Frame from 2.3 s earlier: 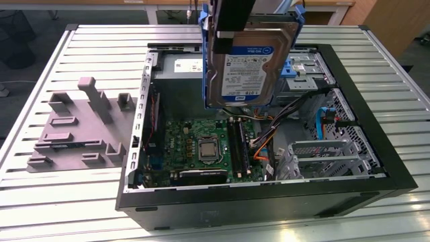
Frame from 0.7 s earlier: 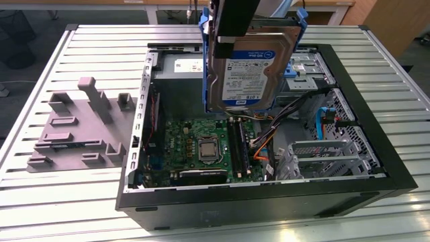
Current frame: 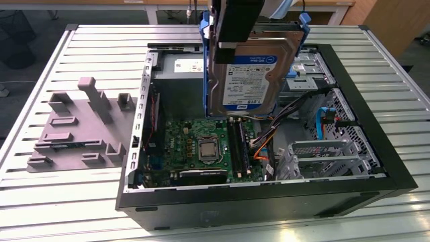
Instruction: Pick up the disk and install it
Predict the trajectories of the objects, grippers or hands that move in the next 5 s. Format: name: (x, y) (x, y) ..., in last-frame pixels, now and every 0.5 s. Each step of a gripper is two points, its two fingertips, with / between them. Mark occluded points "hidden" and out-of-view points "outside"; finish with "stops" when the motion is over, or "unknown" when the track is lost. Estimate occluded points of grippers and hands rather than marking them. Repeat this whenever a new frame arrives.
hard disk in blue caddy: (249, 71) (254, 72) (259, 74) (263, 78) (267, 82) (271, 86) (278, 90) (285, 92) (288, 93) stops
black two-finger gripper: (224, 63)/(224, 51) (230, 63)/(229, 52) (235, 66)/(234, 55) (239, 70)/(238, 59) (244, 75)/(242, 64) (248, 80)/(247, 68) (255, 84)/(253, 73) (263, 87)/(261, 75) (267, 87)/(264, 76) stops

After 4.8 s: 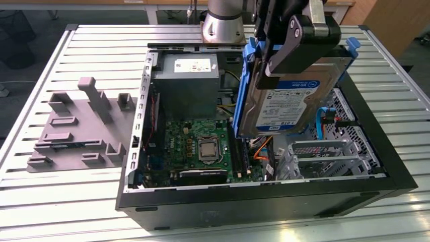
hard disk in blue caddy: (288, 93) (289, 95) (292, 97) (299, 99) (306, 102) (313, 104) (320, 106) (328, 108) (335, 110) (342, 112) (347, 114)
black two-finger gripper: (267, 87)/(264, 76) (268, 90)/(265, 78) (272, 93)/(269, 80) (279, 95)/(276, 83) (287, 98)/(284, 86) (294, 101)/(291, 89) (302, 103)/(299, 91) (311, 106)/(307, 94) (319, 108)/(315, 97) (328, 111)/(323, 99) (333, 113)/(328, 101)

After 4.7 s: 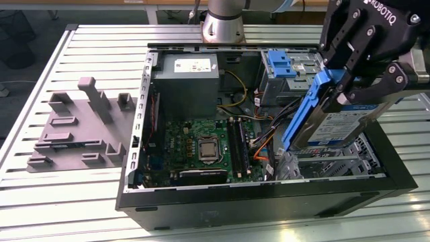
hard disk in blue caddy: (345, 113) (348, 115) (351, 117) (354, 118) (355, 120) (355, 122) (354, 123) (353, 125) (353, 125) (353, 126) (337, 140)
black two-finger gripper: (331, 112)/(327, 100) (335, 113)/(330, 102) (338, 115)/(333, 104) (341, 117)/(336, 106) (342, 119)/(337, 108) (341, 121)/(336, 110) (341, 123)/(336, 112) (340, 125)/(335, 114) (340, 125)/(335, 114) (340, 125)/(335, 114) (339, 127)/(332, 111)

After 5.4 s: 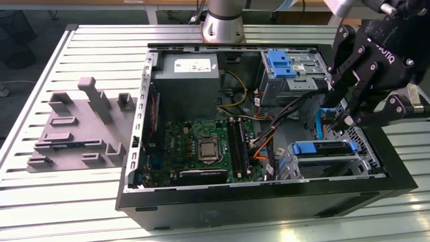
black two-finger gripper: (338, 130)/(327, 106) (334, 131)/(325, 112) (329, 132)/(325, 119) (325, 132)/(322, 126) (322, 134)/(320, 130) (320, 138)/(318, 134) (320, 138)/(318, 134) (318, 140)/(316, 136) (316, 142)/(314, 138) stops

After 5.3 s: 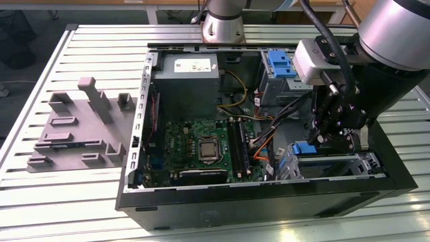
black two-finger gripper: (314, 145)/(312, 141) (314, 145)/(312, 141) (315, 145)/(313, 141) (316, 145)/(314, 141) (318, 144)/(316, 140) (320, 144)/(318, 139) (322, 143)/(320, 139) (325, 143)/(322, 138) (326, 140)/(324, 136) (328, 138)/(326, 134) (329, 137)/(327, 133)

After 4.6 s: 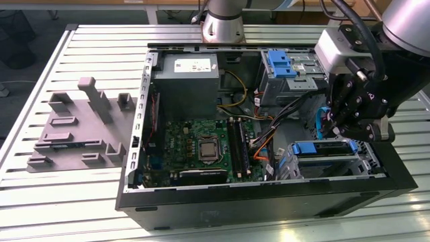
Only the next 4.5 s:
black two-finger gripper: (329, 137)/(327, 133) (329, 137)/(327, 133) (331, 136)/(329, 132) (333, 135)/(331, 131) (335, 133)/(333, 129) (336, 132)/(334, 128) stops

